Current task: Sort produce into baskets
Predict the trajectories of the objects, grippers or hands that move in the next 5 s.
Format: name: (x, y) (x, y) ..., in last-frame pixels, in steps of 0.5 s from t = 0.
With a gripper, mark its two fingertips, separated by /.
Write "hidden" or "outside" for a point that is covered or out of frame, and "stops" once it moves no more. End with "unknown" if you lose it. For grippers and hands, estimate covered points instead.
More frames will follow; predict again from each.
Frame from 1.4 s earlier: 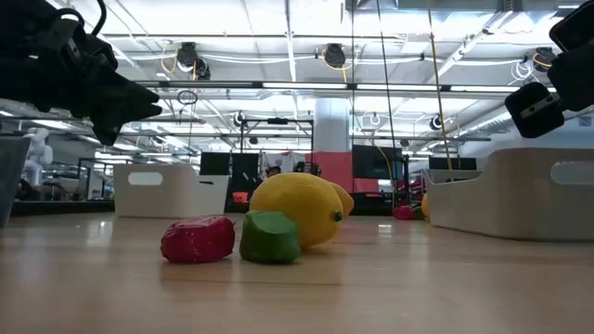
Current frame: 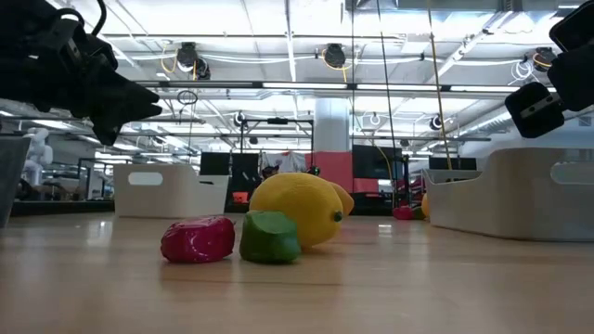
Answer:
robot's left gripper: (160, 113)/(157, 102) (160, 113)/(157, 101) (160, 113)/(157, 101) (163, 108)/(161, 96) (168, 74)/(166, 60) (185, 13)/outside (288, 59)/(283, 50) (344, 150)/(341, 152) (342, 172)/(344, 170) (335, 193)/(333, 192) (328, 198)/(323, 199)
robot's right gripper: (561, 64)/(561, 64) (561, 64)/(561, 64) (556, 64)/(556, 64) (501, 49)/(501, 49) (477, 33)/(477, 33) outside (423, 33)/(423, 33) (436, 43)/(436, 43) (432, 37)/(432, 37) (431, 34)/(431, 34) (430, 32)/(430, 32)

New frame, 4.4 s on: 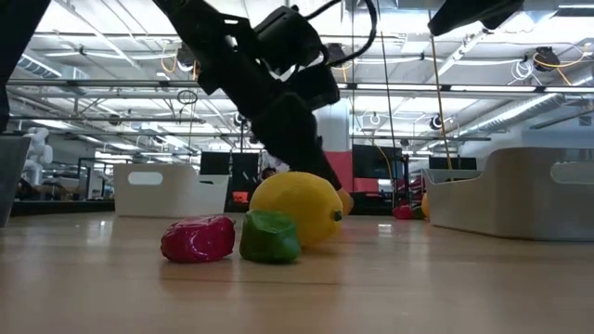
orange oblong fruit: (322, 203) hidden hidden hidden hidden hidden hidden hidden (249, 157) (184, 122) (168, 154)
robot's left gripper: (338, 189)/(337, 188) (327, 198)/(323, 199) (343, 171)/(344, 170) (338, 162)/(338, 159) (331, 167)/(327, 165) (323, 177)/(316, 175) (305, 205)/(297, 208) (301, 218)/(293, 223) (253, 144)/(245, 144) (178, 138)/(186, 135) (176, 153)/(185, 153)
robot's right gripper: (431, 34)/(431, 34) (430, 32)/(430, 32) (430, 32)/(430, 32) (430, 32)/(430, 32) (427, 26)/(427, 26) (413, 37)/(413, 37) (409, 44)/(409, 44) (406, 39)/(406, 39) (405, 38)/(405, 38) (397, 30)/(397, 30) (393, 23)/(393, 23)

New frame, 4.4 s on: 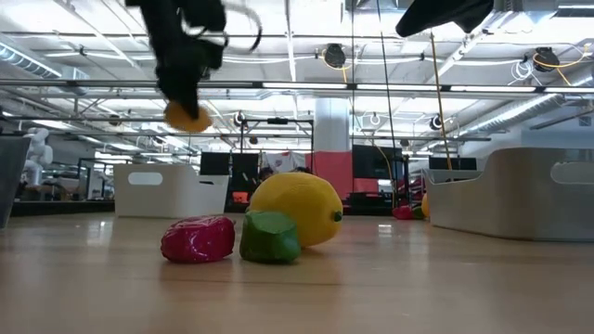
orange oblong fruit: (187, 116) (171, 147) (155, 179) (148, 191) stops
yellow lemon with green stem: (296, 210) (296, 210) (296, 210) (296, 210) (296, 210) (296, 210) (296, 210) (296, 210) (297, 210) (289, 192) (248, 122)
green pepper piece: (270, 237) (270, 237) (270, 237) (270, 237) (270, 237) (270, 237) (289, 238) (309, 241) stops
robot's left gripper: (188, 124)/(193, 121) (175, 153)/(185, 153) (201, 145)/(210, 142) (258, 64)/(226, 20) (306, 53)/(221, 15) (328, 146)/(274, 136) (316, 203)/(260, 209) (315, 203)/(263, 208) (312, 205)/(270, 207) (308, 205)/(275, 207) (261, 99)/(244, 93)
robot's right gripper: (399, 33)/(399, 33) (393, 23)/(393, 23) (393, 22)/(393, 22) (393, 22)/(393, 22) (390, 14)/(390, 14) (392, 17)/(392, 17) stops

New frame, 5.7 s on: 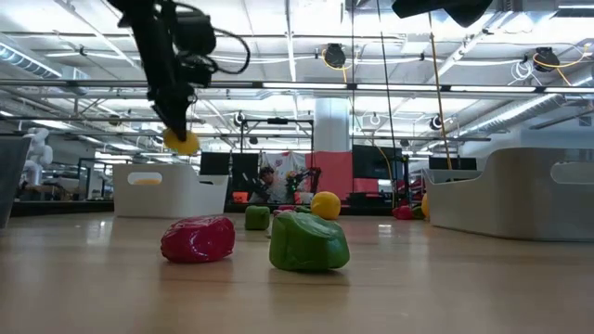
robot's left gripper: (177, 137)/(182, 140) (184, 138)/(191, 140) (204, 137)/(209, 132) (274, 75)/(262, 42) outside (307, 34)/outside (304, 48)/(272, 11) (308, 52)/(280, 18) (306, 57)/(277, 24) (307, 55)/(278, 21) outside
robot's right gripper: (396, 15)/(396, 15) (396, 16)/(396, 16) (397, 16)/(397, 16) outside outside outside outside outside outside outside outside

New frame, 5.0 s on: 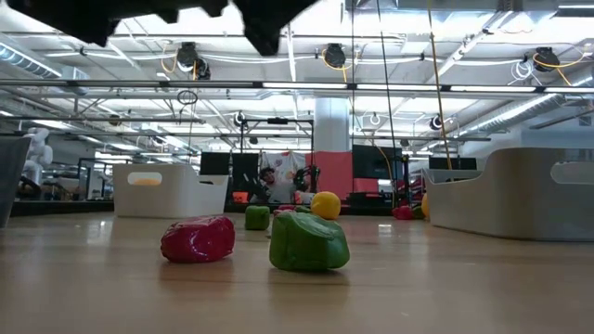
yellow lemon: hidden hidden hidden hidden hidden hidden hidden (346, 56) (275, 128) hidden hidden
robot's left gripper: outside outside outside outside outside outside outside (350, 141)/(351, 115) (219, 131)/(221, 135) (182, 147)/(183, 157) (181, 148)/(185, 162)

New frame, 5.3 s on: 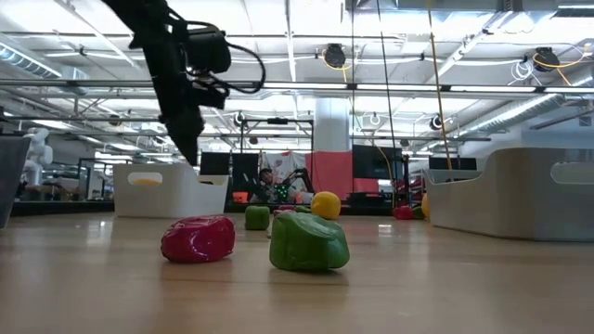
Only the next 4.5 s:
yellow lemon: (326, 206) (326, 206) (326, 206) (326, 206) (327, 206) (317, 170) (234, 105) (182, 129) (177, 149) hidden
robot's left gripper: (191, 156)/(195, 165) (272, 144)/(291, 132) (313, 184)/(338, 179) (316, 208)/(342, 208) (321, 206)/(342, 207) (319, 183)/(336, 183) (232, 94)/(241, 91) (178, 139)/(186, 143) (174, 150)/(186, 157) (190, 150)/(204, 153)

